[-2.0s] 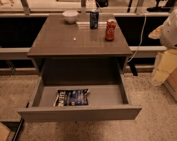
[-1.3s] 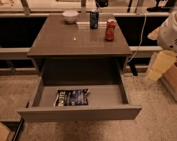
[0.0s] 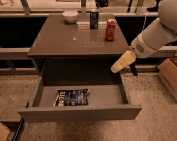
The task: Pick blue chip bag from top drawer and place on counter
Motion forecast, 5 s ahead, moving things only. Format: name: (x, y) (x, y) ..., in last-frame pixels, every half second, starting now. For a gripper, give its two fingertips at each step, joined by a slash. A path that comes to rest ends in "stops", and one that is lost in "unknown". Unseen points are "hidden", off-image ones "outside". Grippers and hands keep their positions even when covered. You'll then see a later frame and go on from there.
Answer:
robot gripper: (113, 70)/(134, 48) (106, 69)/(129, 53) (96, 71)/(121, 60) (86, 75)/(113, 68) (80, 80)/(108, 73) (76, 84)/(105, 78) (75, 86)/(105, 82) (74, 87)/(103, 84) (72, 88)/(101, 87) (70, 90)/(97, 90) (70, 92)/(94, 91)

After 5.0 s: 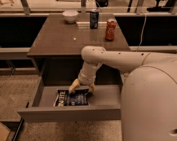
blue chip bag: (72, 98) (70, 98) (70, 98) (72, 96) (77, 94) (84, 85) (92, 67) (92, 44) (88, 30) (84, 22) (83, 25)
robot gripper: (70, 92)/(94, 91) (75, 94)/(88, 94) (78, 94)/(85, 94) (80, 91)/(85, 91) (82, 88)/(86, 87) (89, 77)/(93, 76) (97, 60)/(101, 58) (97, 36)/(103, 35) (94, 23)/(100, 22) (91, 16)/(97, 14) (89, 19)/(95, 17)

